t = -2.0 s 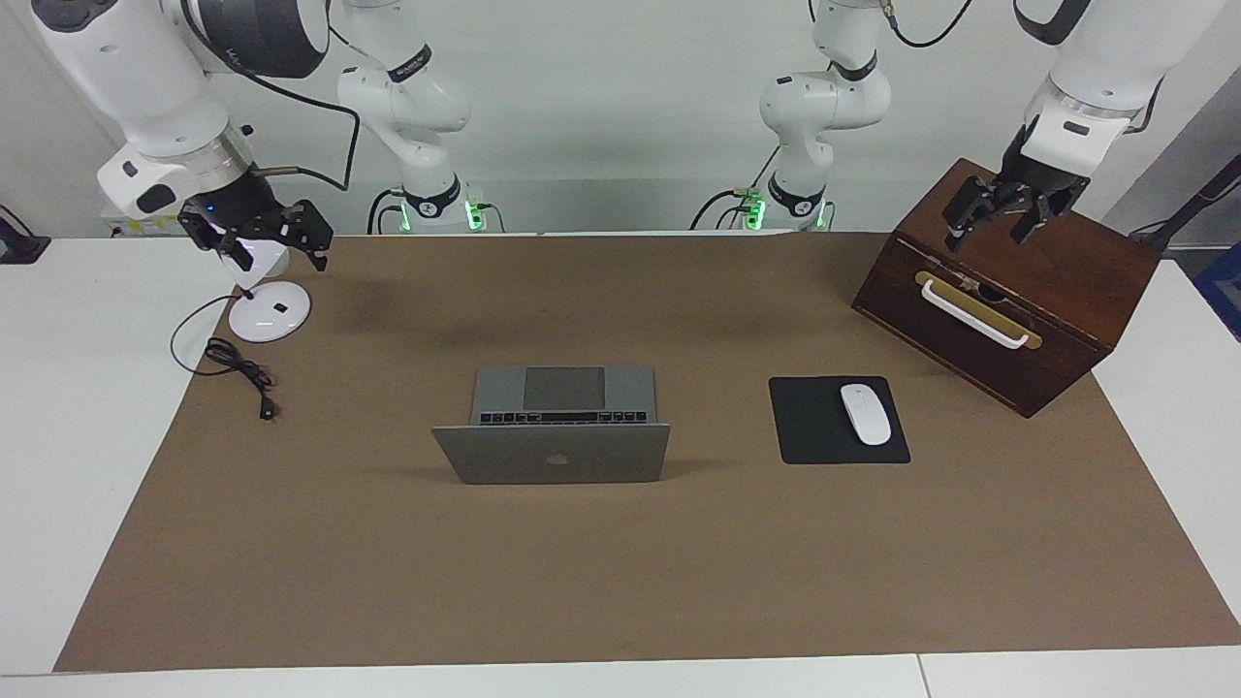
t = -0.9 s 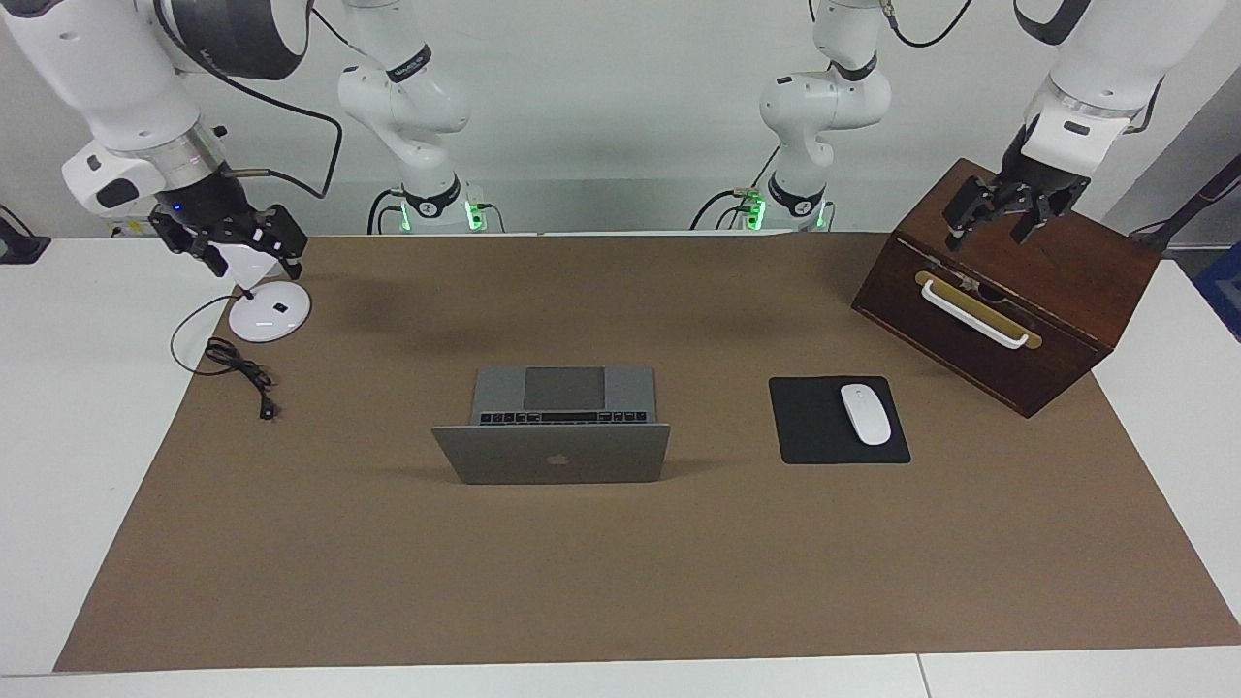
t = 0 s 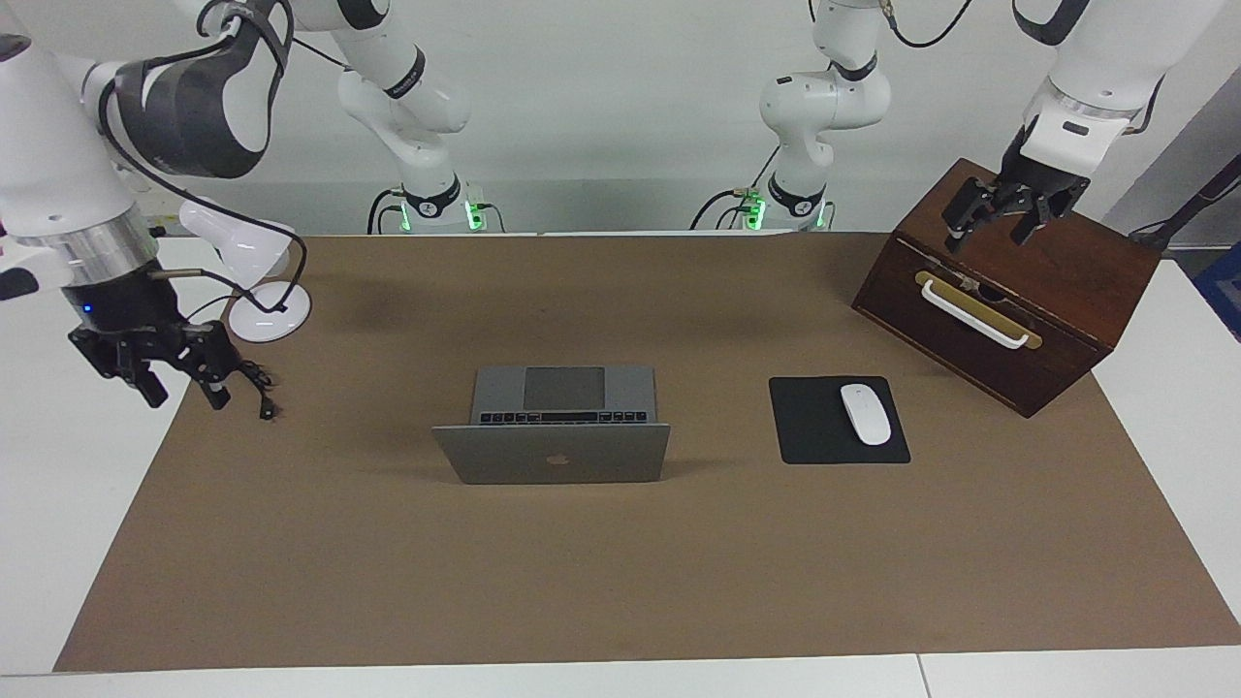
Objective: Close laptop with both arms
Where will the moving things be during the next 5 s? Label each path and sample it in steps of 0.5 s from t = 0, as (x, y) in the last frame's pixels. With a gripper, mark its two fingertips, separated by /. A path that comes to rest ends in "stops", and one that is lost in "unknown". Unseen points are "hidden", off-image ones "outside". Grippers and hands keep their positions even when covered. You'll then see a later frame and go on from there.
robot's left gripper: (957, 246)/(1017, 237) (961, 250)/(1012, 242) (995, 259)/(995, 259) (960, 286)/(961, 286) (853, 305)/(854, 305) (767, 304)/(767, 304) (697, 320)/(698, 320) (656, 354)/(656, 355) (647, 376)/(647, 376) stops
robot's right gripper: (161, 402)/(222, 404) (267, 458)/(270, 458) (382, 432)/(382, 432) (454, 418)/(455, 418) (483, 426)/(484, 426) (507, 454)/(507, 454) (533, 459)/(534, 459) (540, 469)/(541, 469) (538, 474)/(538, 474) (540, 480)/(541, 480) (545, 458)/(546, 458)

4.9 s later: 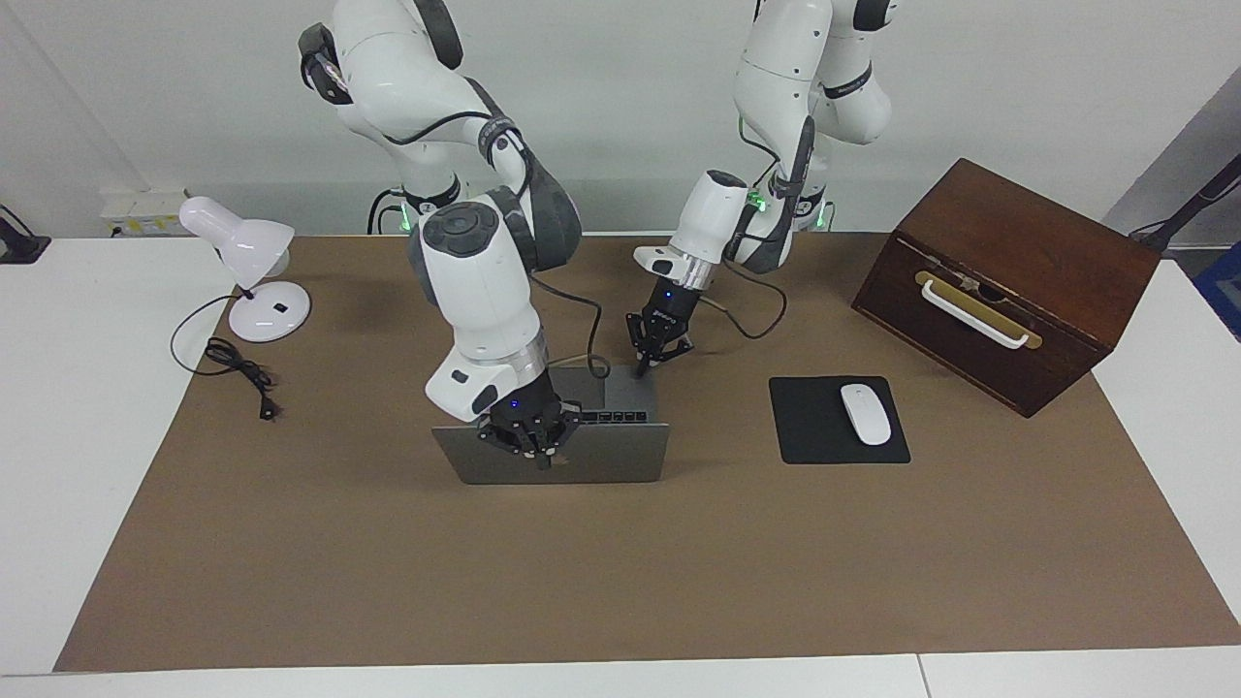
robot's right gripper: (544, 466)/(544, 466) (539, 439)/(539, 439) (528, 424)/(529, 424) (533, 417)/(533, 417) (534, 419)/(535, 419) (538, 419)/(539, 419) (540, 420)/(540, 420) (537, 419)/(538, 419) (488, 416)/(489, 417) (308, 389)/(314, 389) (237, 326)/(296, 330)

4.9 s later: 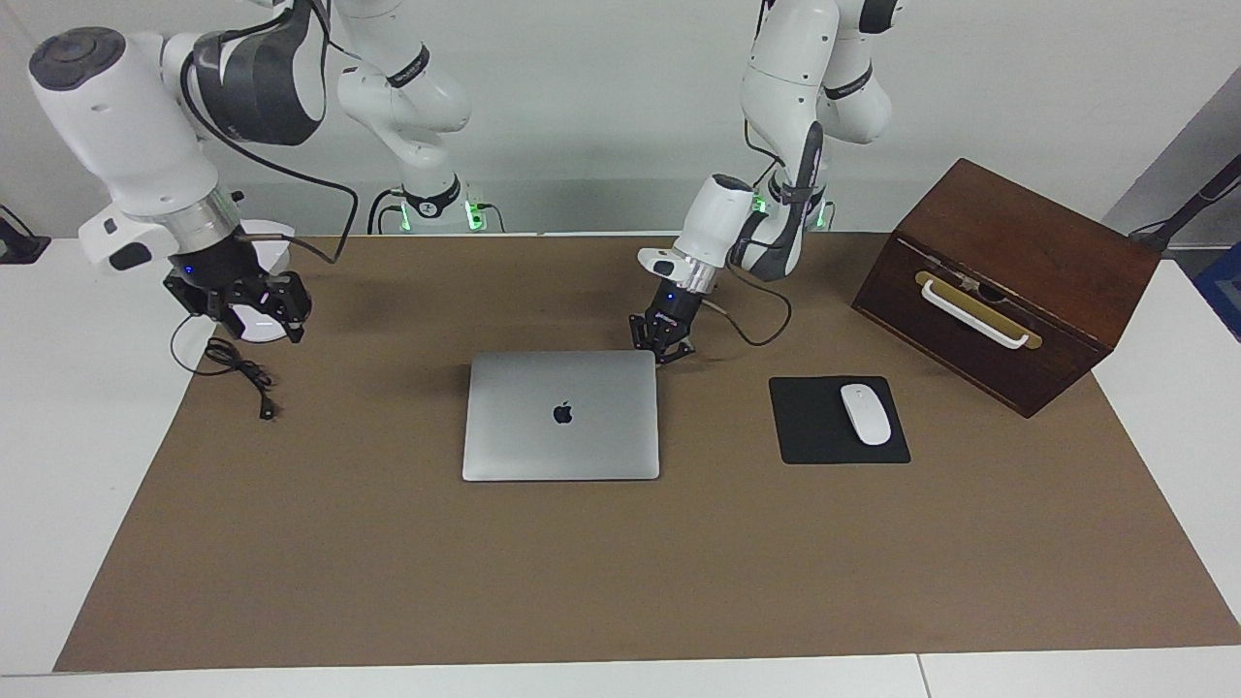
robot's left gripper: (642, 379)/(643, 379) (664, 362)/(665, 363) (691, 332)/(691, 333) (746, 298)/(750, 300) (803, 286)/(858, 297) (898, 279)/(962, 281) (953, 270)/(1019, 268) (958, 264)/(1024, 261) (970, 271)/(1034, 266) stops
robot's right gripper: (243, 334)/(296, 338) (255, 289)/(322, 294) (275, 291)/(340, 295) (273, 285)/(340, 288) (273, 285)/(340, 288) (272, 285)/(338, 288) (270, 285)/(337, 288) (267, 287)/(334, 290) (259, 295)/(327, 297) stops

